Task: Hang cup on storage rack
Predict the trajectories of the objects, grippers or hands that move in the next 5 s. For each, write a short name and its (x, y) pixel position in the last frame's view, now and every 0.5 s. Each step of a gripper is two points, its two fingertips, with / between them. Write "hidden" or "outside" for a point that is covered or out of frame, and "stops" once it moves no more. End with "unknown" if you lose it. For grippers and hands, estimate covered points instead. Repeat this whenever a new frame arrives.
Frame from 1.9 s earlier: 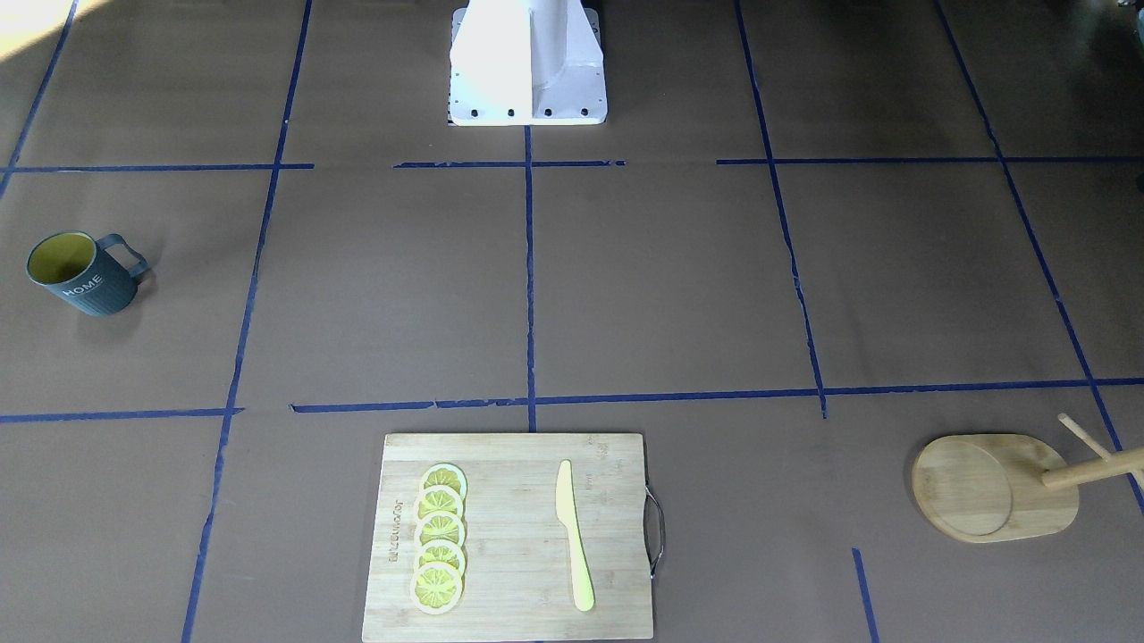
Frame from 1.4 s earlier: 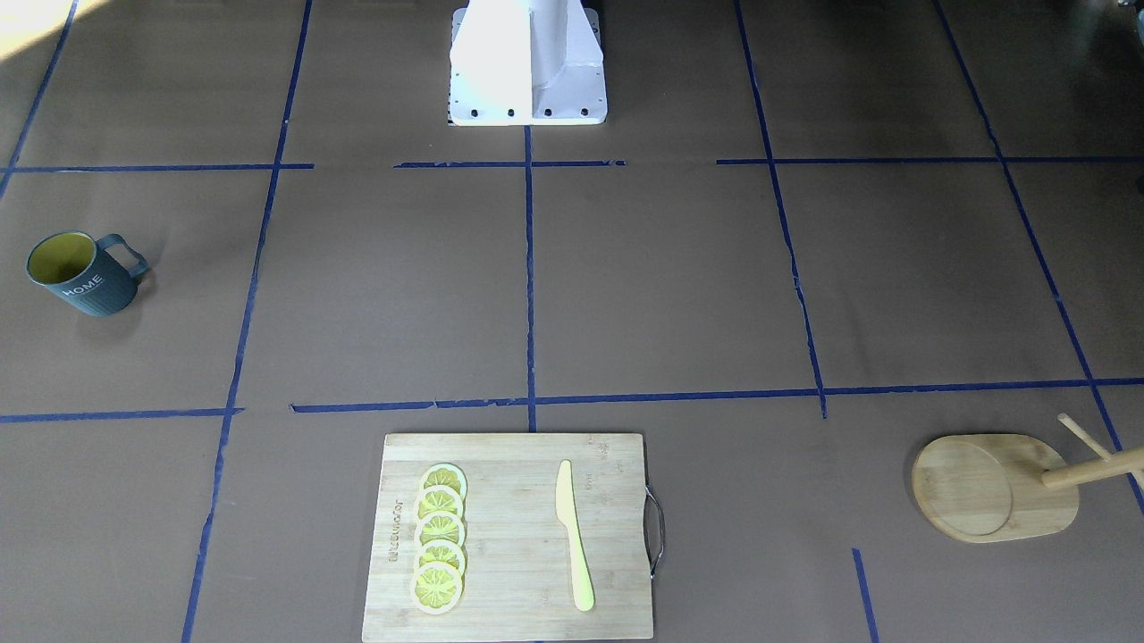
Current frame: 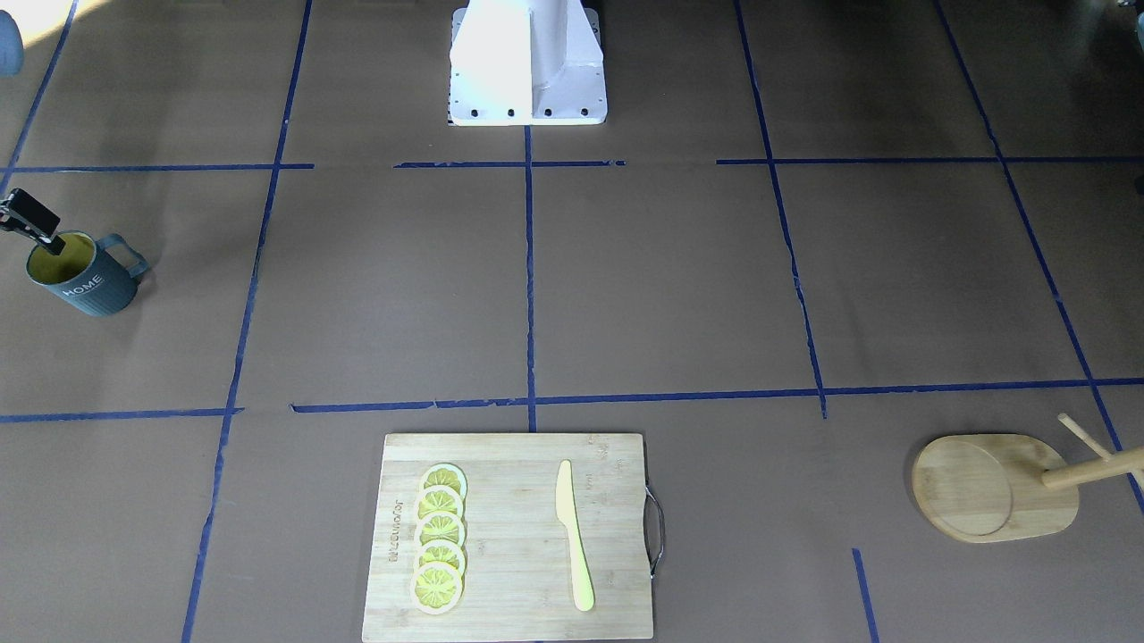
blue mug with yellow interior: (86, 273) (89, 274) (93, 275) (156, 273) (280, 270) (404, 267) (495, 266) (532, 266) stops
robot's right gripper: (61, 250)/outside (78, 261)/(18, 254) (88, 270)/(48, 264) (84, 265)/(81, 264) (185, 277)/(182, 276) (367, 261)/(364, 260) (483, 246)/(481, 244) (510, 248)/(507, 247) (531, 253)/(507, 240) (516, 255)/(458, 228) (372, 298)/(302, 276)

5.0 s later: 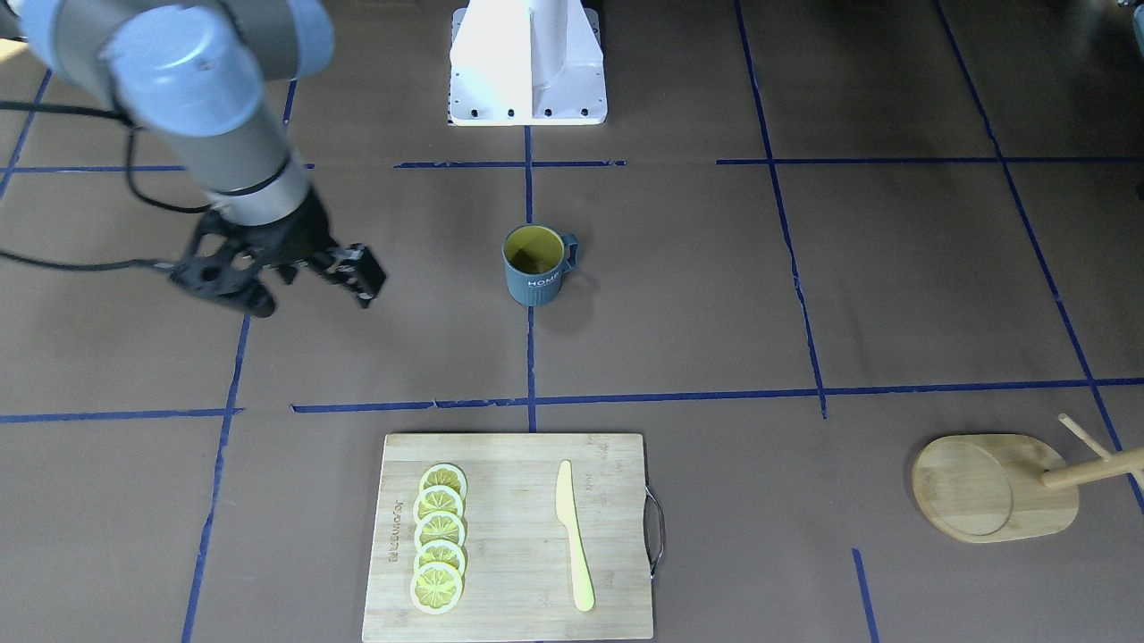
robot's left gripper: outside/(1141, 195) outside outside/(1102, 234) (980, 298)/(923, 250) (762, 292)/(723, 239) (624, 272)/(594, 223) (593, 277)/(564, 232) (575, 277)/(547, 233) (563, 272)/(544, 242) (554, 266)/(548, 256) (544, 252)/(535, 241)
robot's right gripper: (372, 298)/(302, 276) (129, 320)/(46, 317) outside outside stops

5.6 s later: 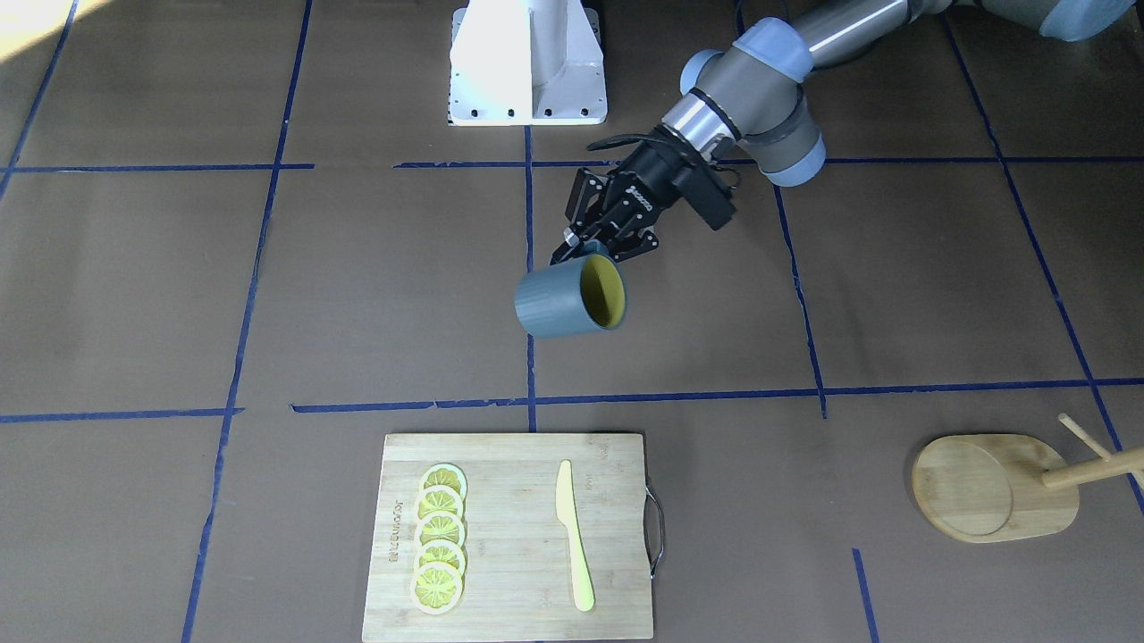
blue mug with yellow interior: (570, 293) (702, 349) (917, 430) (1006, 453) (1056, 460) (1107, 466) (1125, 464) (1125, 465) (1123, 469) (1125, 476) (1126, 479)
robot's left gripper: (568, 273)/(557, 264) (662, 315)/(663, 311) (860, 384)/(880, 385) (1066, 439)/(1096, 442) (1107, 428)/(1137, 430) (1116, 422)/(1142, 424) (1120, 423)/outside (1123, 416)/outside (1099, 411)/outside (1085, 385)/outside (1067, 349)/outside

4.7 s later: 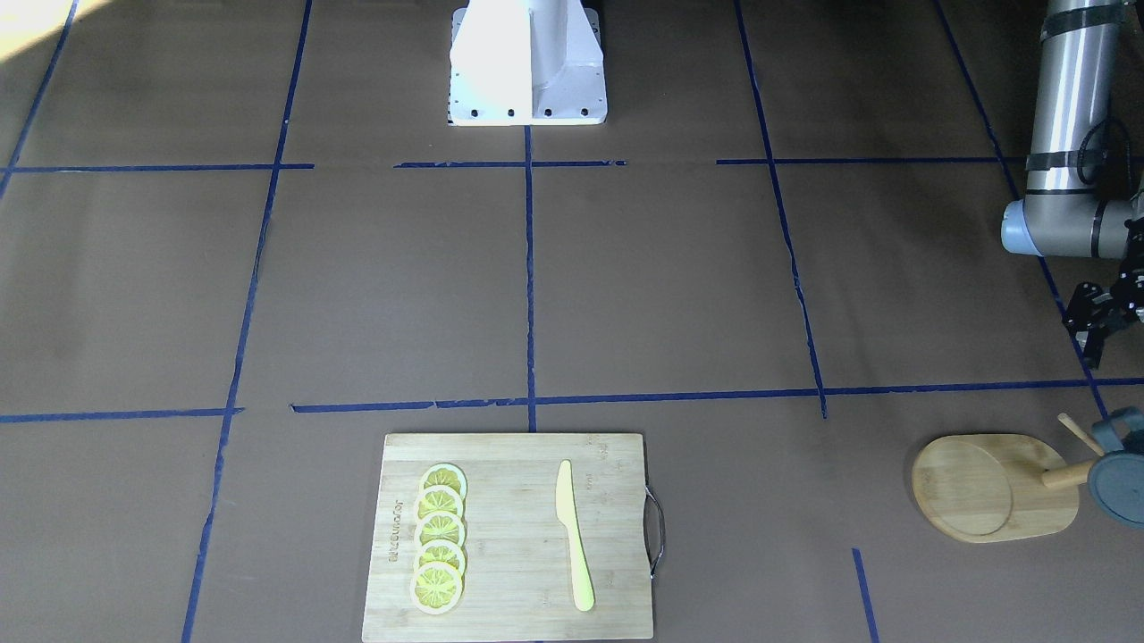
robot's left gripper: (1088, 368)/outside (1040, 337)/(1093, 308) (1039, 353)/(1012, 311) (1078, 370)/(1015, 332) outside/(1079, 358) outside outside outside outside outside outside

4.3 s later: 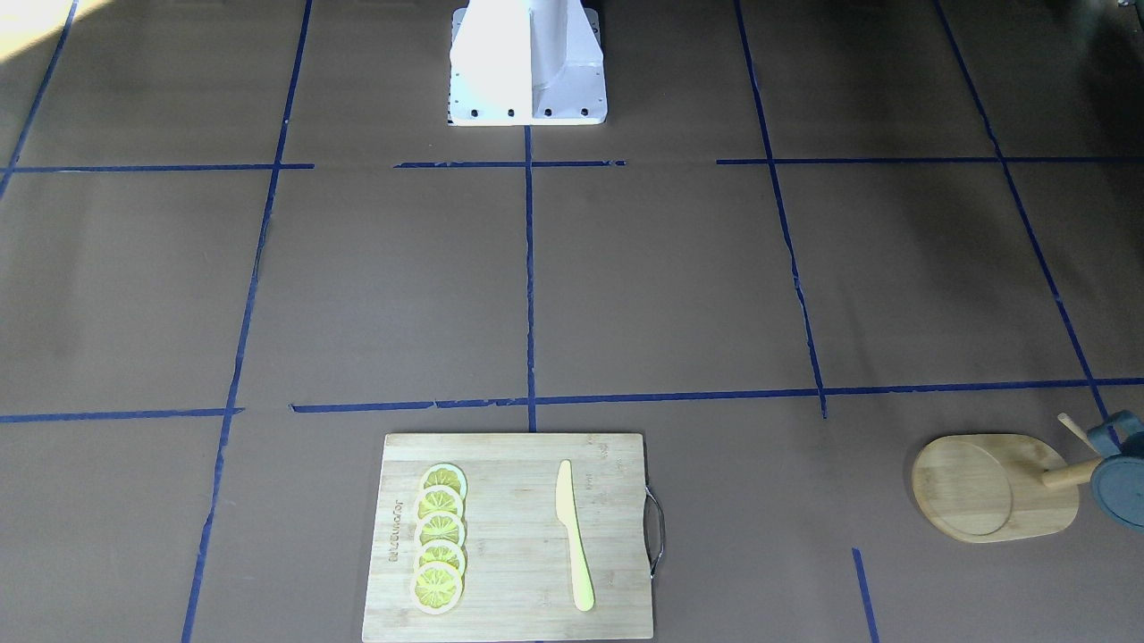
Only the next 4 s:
robot's left gripper: outside outside outside outside outside/(1142, 198) outside stops

